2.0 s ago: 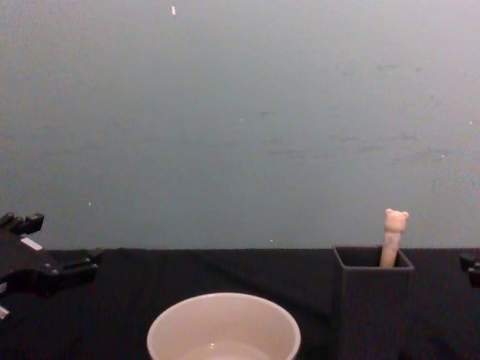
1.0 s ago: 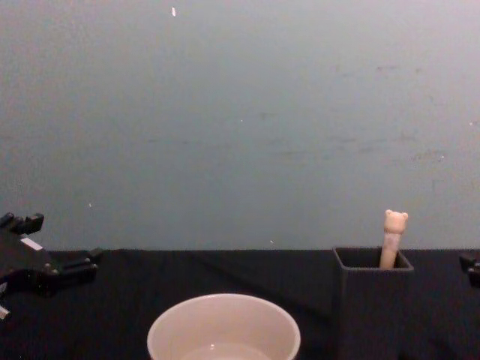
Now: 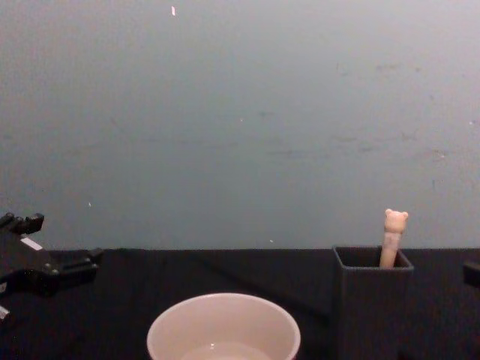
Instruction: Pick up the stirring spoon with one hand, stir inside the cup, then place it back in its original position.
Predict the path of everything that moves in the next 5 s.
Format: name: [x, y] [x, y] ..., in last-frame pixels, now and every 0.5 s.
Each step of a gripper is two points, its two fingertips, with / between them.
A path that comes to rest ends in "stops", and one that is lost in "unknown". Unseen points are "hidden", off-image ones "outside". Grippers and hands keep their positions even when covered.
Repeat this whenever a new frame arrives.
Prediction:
metal spoon with bear-shaped handle: [383, 287] [383, 287] [383, 287] [383, 287] [383, 287] [383, 287] [383, 287] [386, 288] [388, 283] [389, 260] [372, 235]
robot's right gripper: [472, 271]/outside [431, 253]/[478, 225] [391, 238]/[437, 217] [371, 237]/[416, 217] [369, 236]/[414, 216] [369, 236]/[414, 216] [375, 232]/[407, 218] [388, 228]/[399, 223] [388, 228]/[398, 223] [390, 205]/[401, 202] [405, 140]/[416, 139]

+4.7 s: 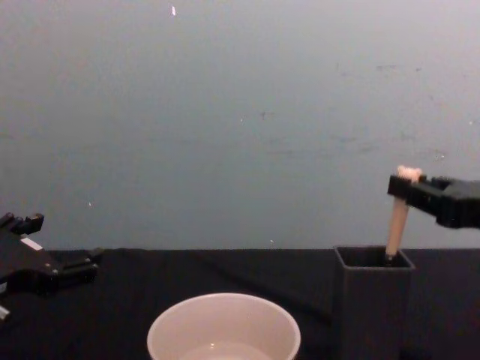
metal spoon with bear-shaped handle: [390, 251] [360, 225] [329, 198] [299, 172] [262, 244] [226, 291] [210, 303] [225, 294] [246, 297] [251, 300] [253, 296]
robot's right gripper: [397, 185]/[407, 182] [406, 109]/[417, 108] [383, 57]/[394, 57] [309, 96]/[320, 95] [258, 171]/[269, 166] [217, 219]/[228, 211] [184, 247]/[195, 239] [210, 223]/[221, 217] [242, 222]/[253, 215] [215, 250]/[226, 241] [194, 242]/[206, 234]

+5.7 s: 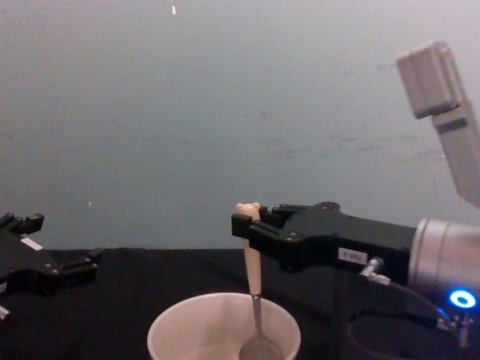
metal spoon with bear-shaped handle: [255, 291] [239, 289] [224, 288] [230, 292] [242, 301] [215, 310] [227, 289] [248, 291] [247, 264] [281, 210] [328, 159]
robot's right gripper: [240, 223]/[251, 216] [222, 236]/[233, 228] [191, 227]/[203, 220] [234, 214]/[245, 208] [235, 232]/[246, 226] [204, 242]/[216, 235] [218, 221]/[230, 215] [242, 220]/[253, 215] [244, 196]/[256, 193] [282, 129]/[294, 129] [345, 86]/[357, 87]

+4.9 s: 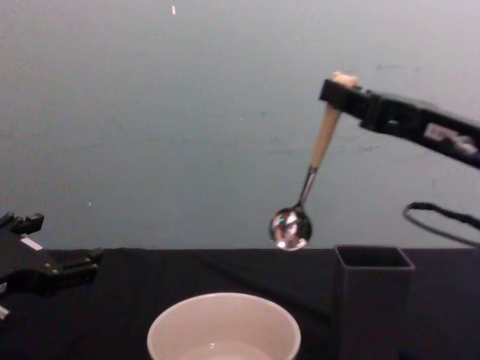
metal spoon with bear-shaped handle: [315, 163] [379, 146] [386, 184] [384, 232] [383, 262] [385, 277] [386, 279] [385, 283] [384, 288] stops
robot's right gripper: [329, 92]/[341, 94] [399, 74]/[411, 75] [403, 115]/[415, 115] [392, 167]/[404, 166] [386, 201]/[398, 200] [388, 216]/[399, 215] [388, 216]/[400, 215] [384, 215]/[402, 214] [371, 216]/[413, 213] [371, 204]/[422, 198] [439, 156]/outside

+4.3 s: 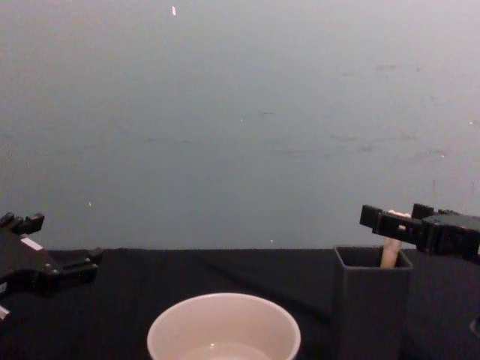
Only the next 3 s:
robot's right gripper: [368, 216]/[417, 213] [409, 152]/[470, 145] [452, 223]/outside [449, 265]/outside stops

